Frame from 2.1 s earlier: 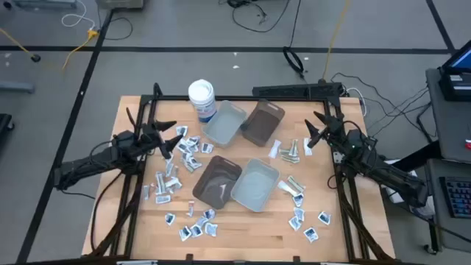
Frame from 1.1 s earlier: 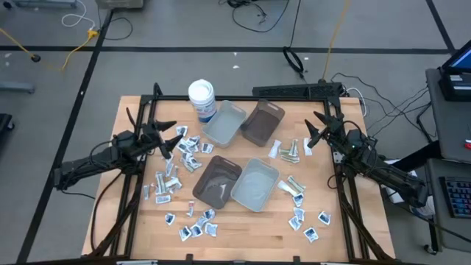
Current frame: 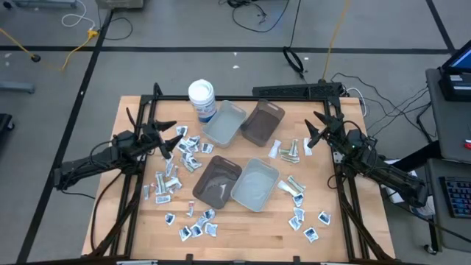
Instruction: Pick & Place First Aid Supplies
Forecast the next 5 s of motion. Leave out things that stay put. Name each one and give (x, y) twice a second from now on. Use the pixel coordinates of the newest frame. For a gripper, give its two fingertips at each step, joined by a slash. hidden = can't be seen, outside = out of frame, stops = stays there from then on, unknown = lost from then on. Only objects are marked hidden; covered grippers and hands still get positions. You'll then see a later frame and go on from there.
robot's left gripper: (177, 122)/(183, 135) (177, 122)/(183, 135) (177, 122)/(183, 135) (178, 123)/(183, 135) (173, 121)/(183, 130) (179, 127)/(190, 136) (167, 142)/(179, 152) (162, 166)/(176, 176) (157, 190)/(173, 197) (144, 209)/(164, 210) (147, 214)/(166, 215)

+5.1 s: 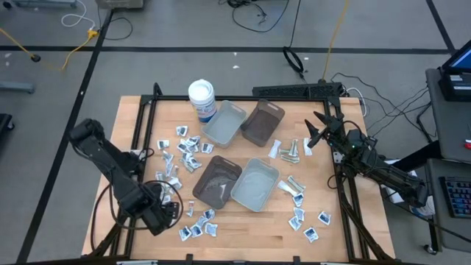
robot's left gripper: (147, 214)/(167, 215) (150, 215)/(169, 217) (156, 215)/(173, 217) (161, 215)/(176, 217) (167, 215)/(171, 216) (169, 217)/(169, 217) (168, 216)/(168, 216) (161, 211)/(161, 211) (180, 189)/(180, 189) (187, 172)/(187, 172) (191, 174)/(191, 174)

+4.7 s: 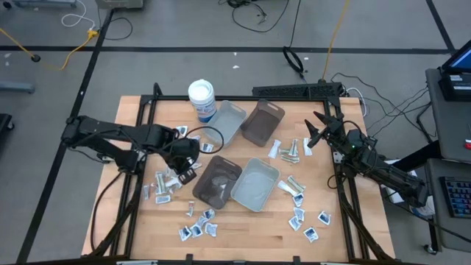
robot's left gripper: (187, 171)/(187, 171) (202, 174)/(202, 174) (220, 175)/(220, 175) (222, 177)/(222, 177) (221, 176)/(223, 180) (217, 175)/(222, 187) (213, 181)/(217, 193) (196, 204)/(202, 216) (183, 220)/(191, 232) (181, 226)/(188, 236) (181, 228)/(188, 238)

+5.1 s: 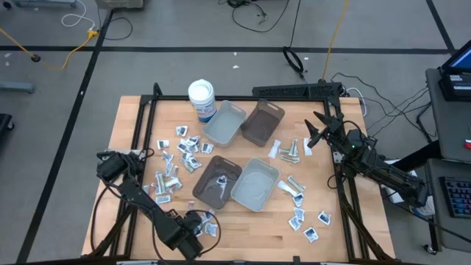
robot's left gripper: (180, 229)/(187, 238) (181, 233)/(182, 235) (180, 235)/(180, 236) (176, 222)/(176, 222) (197, 190)/(197, 190) (205, 180)/(205, 180) (212, 183)/(213, 184) (210, 181)/(215, 190) (197, 182)/(202, 191) (191, 196)/(196, 206) (179, 215)/(182, 226)

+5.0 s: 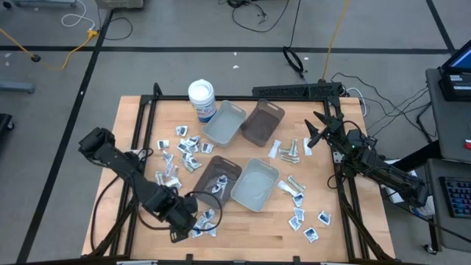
robot's left gripper: (179, 214)/(182, 225) (186, 221)/(190, 231) (192, 226)/(195, 236) (193, 231)/(194, 232) (192, 233)/(192, 233) (182, 223)/(182, 223) (192, 210)/(192, 210) (205, 185)/(205, 185) (215, 185)/(215, 185) (216, 183)/(217, 186) (214, 179)/(218, 187)

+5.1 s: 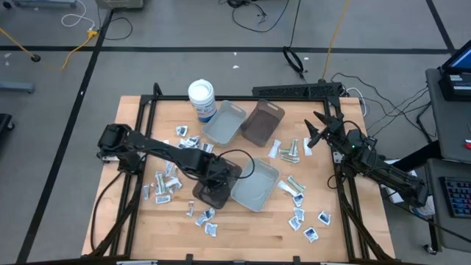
white and blue square packet: (209, 214) (209, 214) (209, 214) (209, 214) (209, 214) (209, 214) (209, 214) (212, 215) (218, 217) stops
robot's left gripper: (212, 179)/(216, 187) (205, 186)/(209, 193) (192, 210)/(194, 218) (191, 220)/(193, 228) (196, 220)/(199, 227) (199, 220)/(203, 228) (201, 222)/(204, 229) (200, 226)/(201, 228) (201, 227)/(201, 227) (190, 228)/(190, 228) (193, 212)/(193, 212)

